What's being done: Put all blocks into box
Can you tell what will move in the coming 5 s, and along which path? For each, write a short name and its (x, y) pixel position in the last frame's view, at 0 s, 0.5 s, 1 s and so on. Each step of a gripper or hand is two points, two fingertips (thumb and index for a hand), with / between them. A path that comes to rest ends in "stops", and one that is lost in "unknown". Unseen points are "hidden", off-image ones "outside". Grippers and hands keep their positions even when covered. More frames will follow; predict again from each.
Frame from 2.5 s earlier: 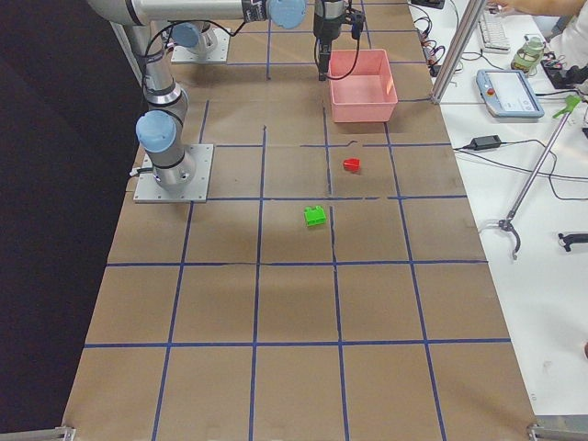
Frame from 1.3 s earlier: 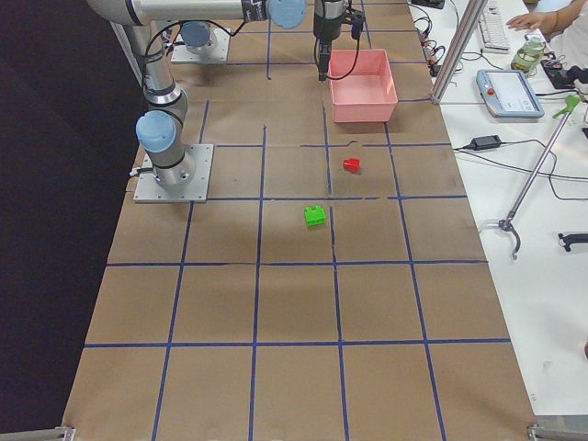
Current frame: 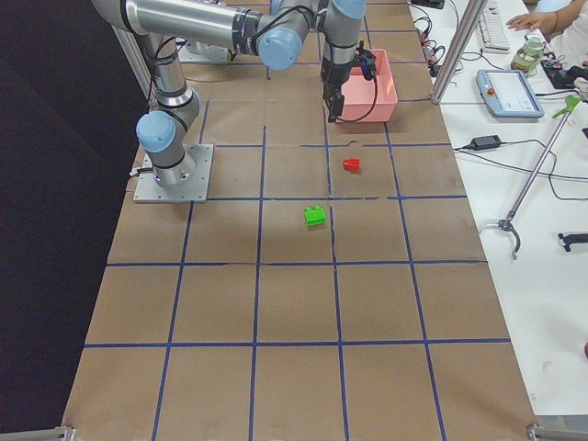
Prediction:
green block: (315, 216) (315, 216) (315, 216) (315, 216) (315, 216) (315, 216) (315, 217) (323, 204) (335, 184) (346, 164) (351, 127)
blue block: hidden (290, 6) (302, 4) (314, 2) (330, 9) (354, 32) (361, 60) hidden hidden hidden hidden
robot's left gripper: outside/(302, 2) (292, 6)/(290, 14) (290, 7)/(288, 14) (301, 3)/(300, 6) (331, 3)/(329, 6) (355, 27)/(352, 31) (363, 51)/(360, 56) (357, 31)/(353, 43) (342, 7)/(344, 17) outside/(340, 9) (338, 6)/(344, 15)
robot's right gripper: (326, 100)/(331, 121) (317, 146)/(322, 171) (308, 175)/(313, 199) (312, 196)/(318, 219) (310, 202)/(315, 225) (308, 205)/(313, 227) (312, 209)/(316, 228) (313, 212)/(316, 226) (324, 206)/(328, 221) (340, 171)/(344, 186) (355, 118)/(357, 131)

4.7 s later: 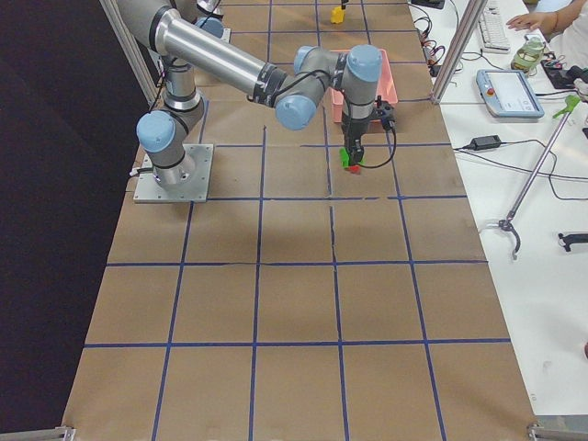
green block: (350, 157) (352, 112) (352, 85) (351, 90) (350, 96) (349, 100) hidden hidden hidden hidden (349, 100)
red block: (351, 164) (351, 164) (351, 164) (351, 164) (351, 164) (351, 164) (351, 164) (351, 165) (351, 165) (359, 143) (367, 120)
yellow block: (337, 15) hidden hidden hidden hidden hidden hidden hidden (341, 91) stops
human hand: (517, 28)/(506, 24) (517, 28)/(506, 24) (517, 28)/(506, 24) (517, 28)/(506, 24) (517, 28)/(506, 24) (517, 28)/(506, 24) (517, 28)/(506, 24) (520, 31)/(509, 27) (527, 38)/(517, 36) stops
robot's left gripper: (337, 2)/(342, 11) (337, 9)/(343, 18) (337, 13)/(341, 20) (343, 10)/(345, 14) (357, 15)/(357, 19) (357, 38)/(356, 43) (349, 69)/(346, 74) (350, 50)/(343, 62) (336, 22)/(330, 34) (326, 5)/(321, 16) (324, 1)/(319, 12)
robot's right gripper: (347, 153)/(351, 167) (355, 103)/(355, 115) (352, 78)/(351, 88) (354, 89)/(353, 99) (362, 83)/(361, 99) (373, 103)/(374, 120) (366, 135)/(367, 155) (356, 153)/(355, 171) (352, 162)/(351, 175) (359, 159)/(358, 166) (371, 123)/(371, 131)

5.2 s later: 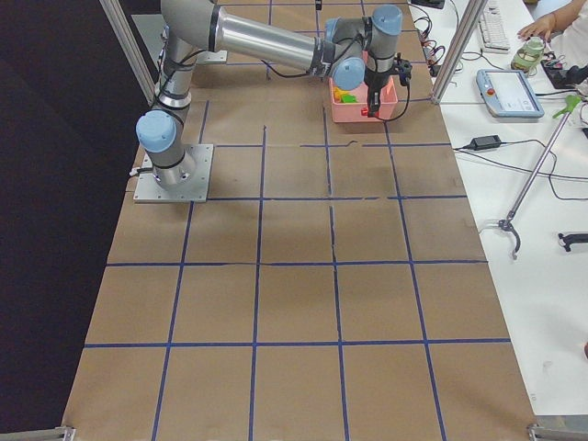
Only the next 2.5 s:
red block: (369, 112) (362, 107) (354, 101) (349, 97) hidden hidden
robot's right gripper: (369, 108)/(370, 115) (354, 82)/(353, 89) (348, 90)/(347, 96) (351, 71)/(350, 87) (349, 62)/(348, 79) (334, 66)/(335, 84)

